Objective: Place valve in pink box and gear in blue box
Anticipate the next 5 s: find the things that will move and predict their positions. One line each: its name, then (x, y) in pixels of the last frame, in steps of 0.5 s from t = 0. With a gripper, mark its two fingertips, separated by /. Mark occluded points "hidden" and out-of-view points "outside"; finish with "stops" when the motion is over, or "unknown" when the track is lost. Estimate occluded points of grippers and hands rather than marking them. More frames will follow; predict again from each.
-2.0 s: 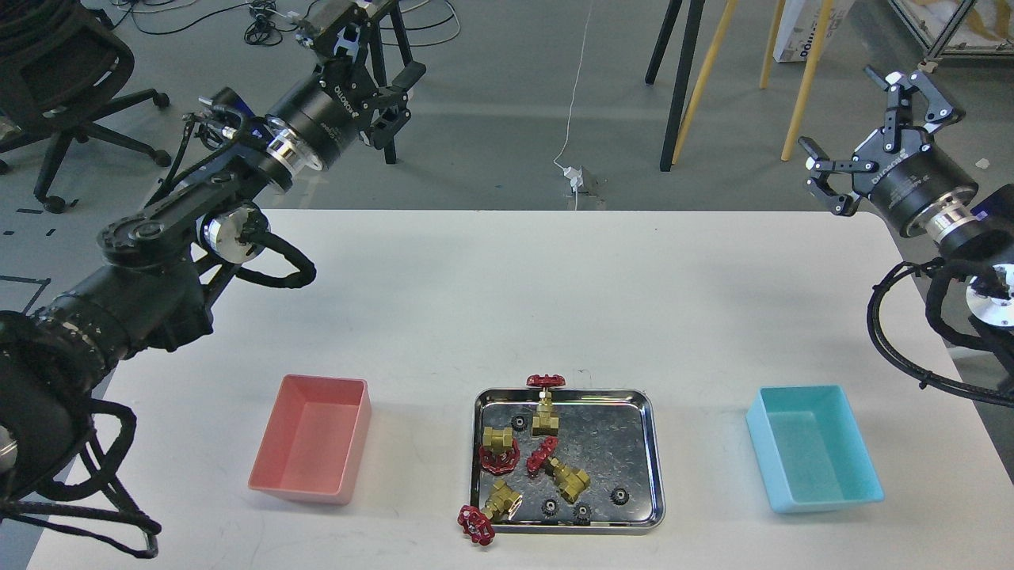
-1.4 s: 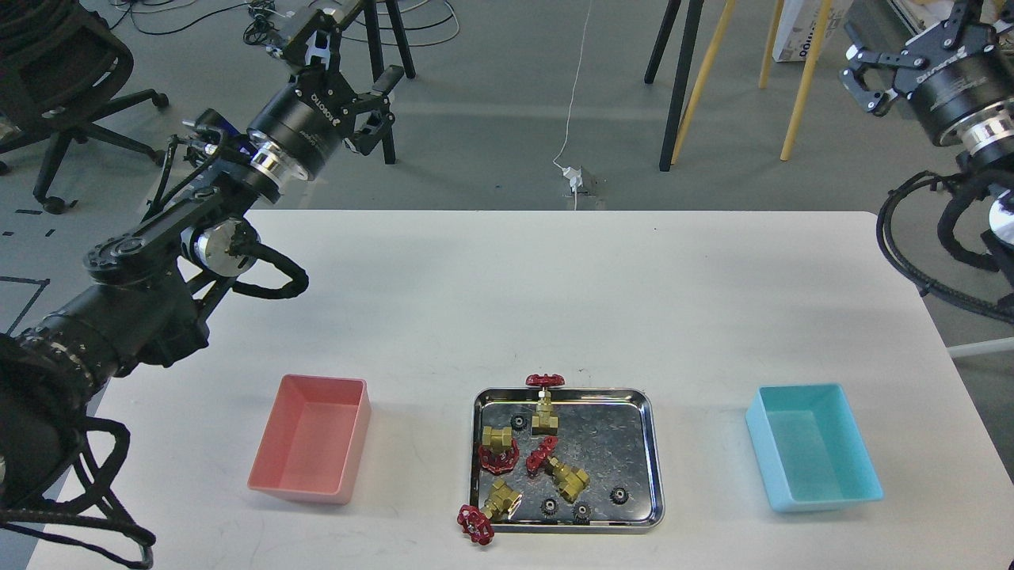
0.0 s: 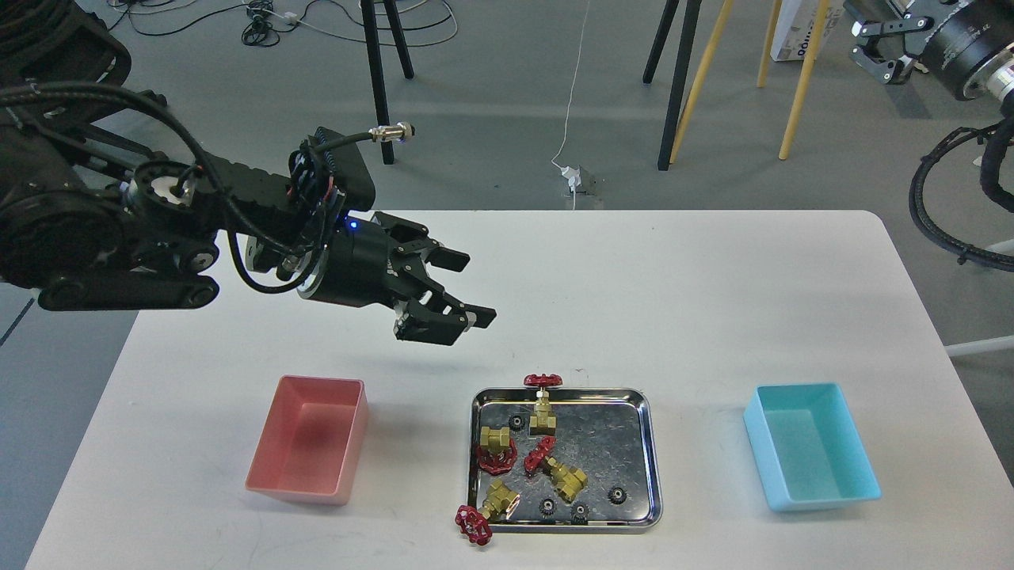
brass valve with red handwheel: (497, 450) (497, 450) (497, 450) (497, 450) (497, 450) (497, 450) (497, 450) (497, 448) (505, 437) (466, 360) (334, 379)
robot's left gripper: (472, 323)/(445, 275) (497, 324)/(470, 273) (496, 383)/(471, 336) (486, 430)/(466, 383) (503, 445)/(486, 396) (492, 455)/(477, 409) (497, 469)/(485, 433) (492, 454)/(487, 437) (495, 439)/(492, 431) (477, 370)/(475, 363) (325, 370)/(322, 363)
robot's right gripper: outside outside outside outside/(872, 2) outside/(865, 14) outside/(862, 21) outside/(861, 30) outside/(861, 32) outside/(863, 28) outside outside

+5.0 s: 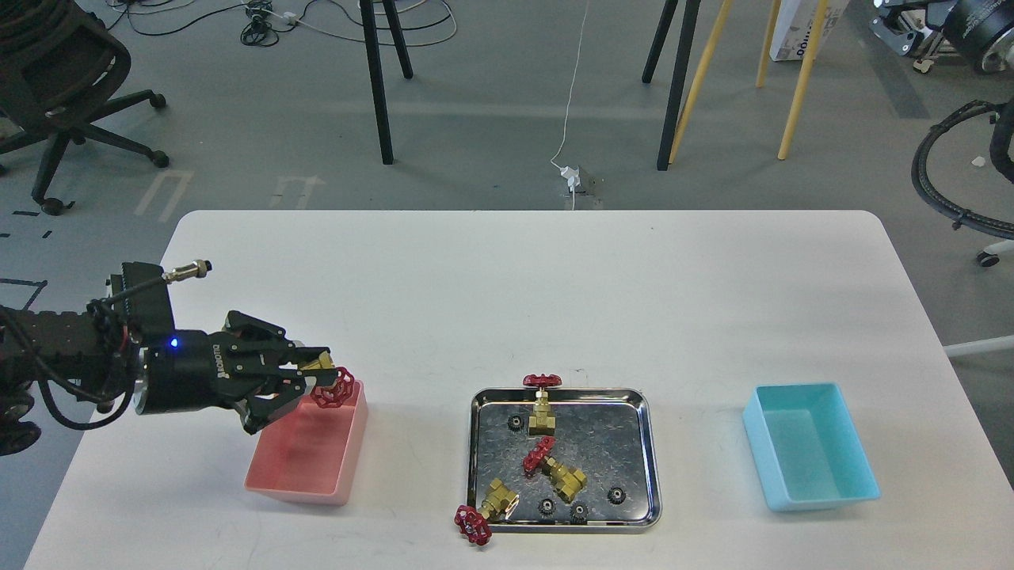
brass valve with red handwheel: (328, 380) (303, 415) (318, 435) (314, 447) stops
robot's left gripper: (322, 375)/(319, 367) (298, 419)/(293, 409) (301, 424)/(283, 389) (331, 190)/(303, 193) outside outside/(419, 40) outside/(460, 51) outside/(501, 29) outside/(500, 45) outside/(503, 54) outside/(503, 61)
robot's right gripper: outside outside outside outside/(778, 53) (654, 185)/(700, 203) (571, 414)/(612, 374) (575, 465)/(603, 422) (599, 468)/(609, 446) (586, 498)/(595, 472) (606, 502)/(613, 475) (608, 506)/(615, 479)

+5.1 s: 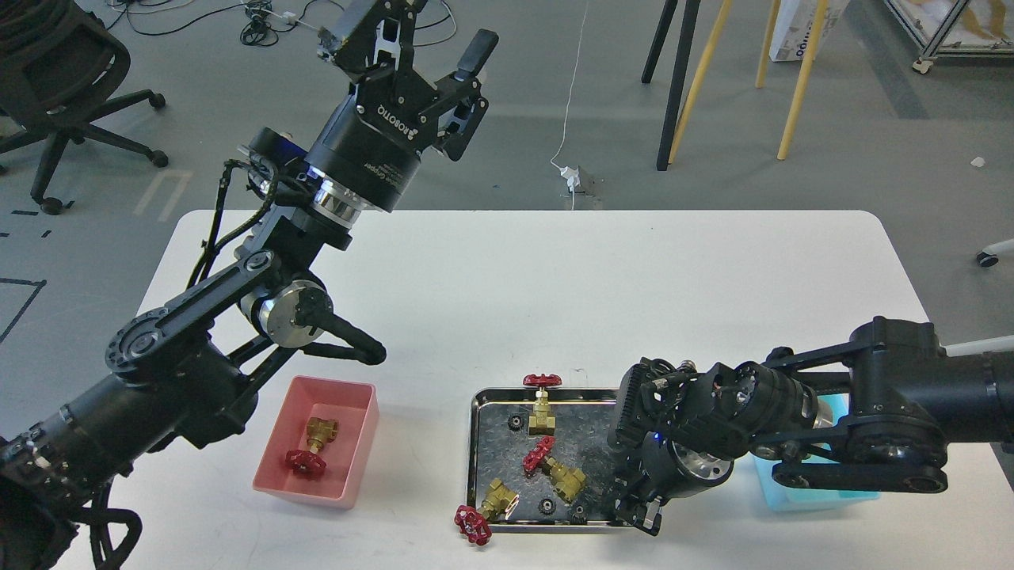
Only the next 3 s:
small black gear: hidden hidden hidden (602, 427) (761, 345) (824, 402) (800, 457)
robot's left gripper: outside/(503, 62) (457, 1)/(503, 64) (457, 5)/(503, 68) (456, 10)/(501, 72) (469, 58)/(510, 116) (472, 68)/(512, 125) (469, 67)/(509, 124)
robot's right gripper: (608, 506)/(615, 479) (609, 503)/(617, 477) (609, 502)/(612, 491) (593, 472)/(593, 471) (727, 291)/(727, 291) (814, 391)/(828, 377) (779, 375)/(832, 330)

